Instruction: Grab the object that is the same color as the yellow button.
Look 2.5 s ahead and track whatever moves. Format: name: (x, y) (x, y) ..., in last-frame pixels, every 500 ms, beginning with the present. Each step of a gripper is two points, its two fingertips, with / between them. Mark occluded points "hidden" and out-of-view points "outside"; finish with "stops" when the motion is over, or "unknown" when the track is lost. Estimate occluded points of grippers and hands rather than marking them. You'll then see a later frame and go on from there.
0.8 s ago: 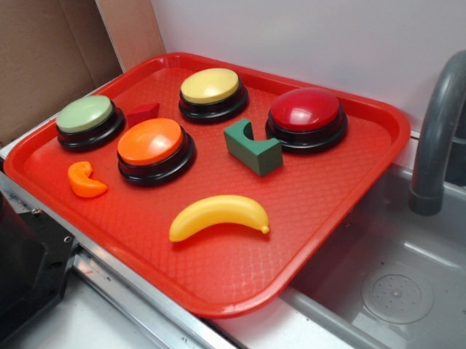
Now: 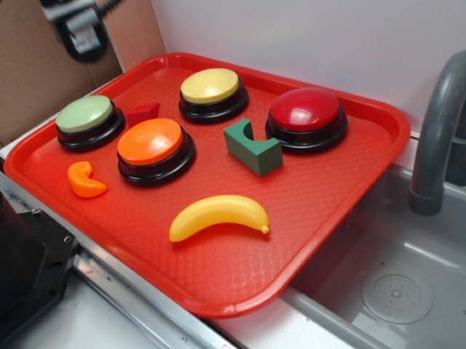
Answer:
robot's right gripper: (86, 41)/(101, 64) (182, 145)/(178, 188) (205, 186)/(209, 237) (209, 188)/(213, 240) (217, 217)/(218, 263) (215, 225)/(216, 258)

